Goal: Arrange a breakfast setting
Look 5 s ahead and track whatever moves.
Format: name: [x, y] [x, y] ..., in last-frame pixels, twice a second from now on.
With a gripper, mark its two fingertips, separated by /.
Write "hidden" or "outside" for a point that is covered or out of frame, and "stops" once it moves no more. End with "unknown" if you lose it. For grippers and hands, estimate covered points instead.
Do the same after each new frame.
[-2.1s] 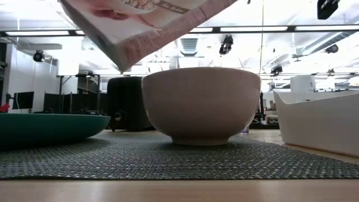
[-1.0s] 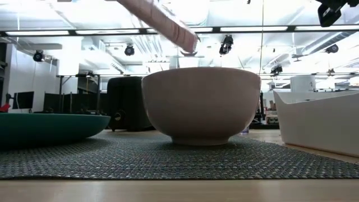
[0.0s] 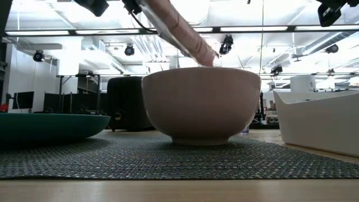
pink cereal bag: [171, 20] [148, 27] [171, 14] [161, 25] [164, 22] [138, 22] [112, 22] [151, 13] [188, 25] [193, 49] [187, 34]
robot's left gripper: outside outside outside outside outside outside outside outside [169, 21]/[169, 21] [167, 54]/[167, 54] [166, 14]/[166, 14]
robot's right gripper: outside outside outside outside outside outside outside outside [304, 2]/[303, 3] [300, 9]/[300, 9] [298, 3]/[298, 3]

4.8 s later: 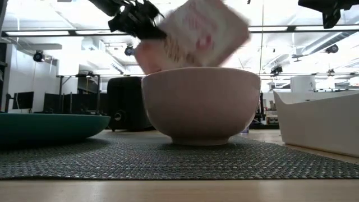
pink cereal bag: [192, 42] [179, 24] [166, 6] [164, 3] [168, 3] [176, 3] [192, 7] [246, 22] [286, 51] [288, 80] [284, 91]
robot's left gripper: [166, 36]/[166, 36] [173, 7]/[173, 7] outside outside outside outside outside [158, 1]/outside outside stops
robot's right gripper: [300, 5]/[300, 5] outside outside outside outside outside outside outside [295, 21]/[295, 21] [300, 58]/[300, 58] [296, 63]/[297, 63]

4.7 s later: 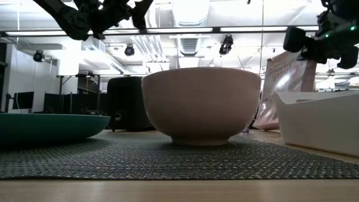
pink cereal bag: [286, 91] [282, 90] [278, 90] [277, 87] stops
robot's left gripper: outside outside outside [155, 3]/outside [156, 14]/[150, 3] [159, 39]/[158, 29] [143, 66]/[148, 61] [133, 72]/[139, 72] [137, 79]/[142, 79] [137, 80]/[139, 80] [140, 79]/[140, 79]
robot's right gripper: [299, 62]/[299, 62] [289, 59]/[293, 60] [275, 51]/[287, 52] [271, 41]/[285, 43] [272, 28]/[286, 29] [272, 15]/[286, 16] outside outside outside [261, 2]/[272, 4] [261, 2]/[272, 4]

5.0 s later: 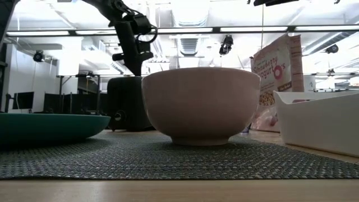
bagel slice: hidden hidden hidden hidden hidden hidden hidden hidden hidden [137, 67] [112, 56]
robot's left gripper: [140, 79]/[140, 79] [135, 66]/[135, 66] [136, 76]/[139, 76] [133, 77]/[139, 78] [132, 81]/[137, 83] [134, 82]/[137, 82] [136, 82]/[139, 82] [137, 84]/[139, 84] [141, 81]/[141, 81] [142, 65]/[142, 65] [130, 45]/[130, 45]

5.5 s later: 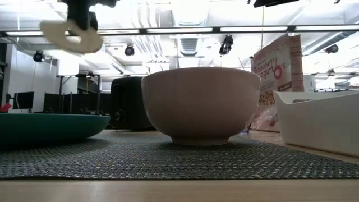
robot's left gripper: [86, 31]/[86, 31] [53, 89]/[53, 89] [53, 99]/[51, 98] [56, 99]/[49, 97] [136, 40]/[130, 37] [145, 6]/[142, 3] [147, 13]/[144, 9] stops
robot's right gripper: [261, 4]/[272, 4] [260, 6]/[270, 7] [259, 7]/[270, 8] [258, 6]/[269, 8] outside [308, 13]/[296, 35] outside/[347, 32] outside/[357, 72] outside outside outside

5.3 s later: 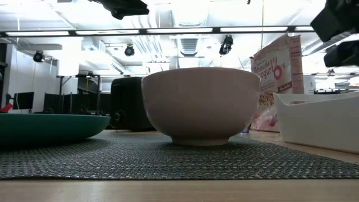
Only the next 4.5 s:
robot's right gripper: outside outside outside outside outside outside/[325, 67] outside/[333, 96] outside outside outside

